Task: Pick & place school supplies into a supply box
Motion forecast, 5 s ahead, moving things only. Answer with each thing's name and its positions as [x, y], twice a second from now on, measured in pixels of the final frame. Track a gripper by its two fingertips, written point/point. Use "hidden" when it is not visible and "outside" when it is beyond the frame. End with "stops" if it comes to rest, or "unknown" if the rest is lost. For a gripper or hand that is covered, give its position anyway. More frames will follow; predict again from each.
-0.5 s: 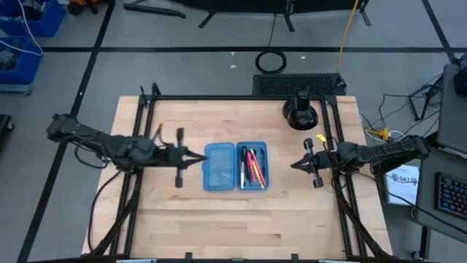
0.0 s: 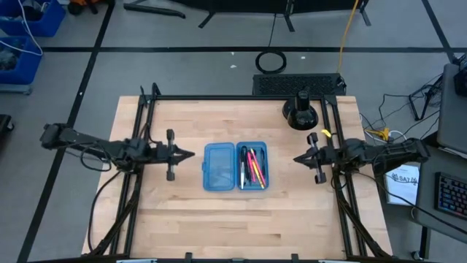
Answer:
robot's left gripper: [195, 154]/[195, 154] [188, 156]/[188, 156] [189, 166]/[189, 166] [187, 168]/[187, 168] [181, 160]/[181, 160] [183, 160]/[183, 160] stops

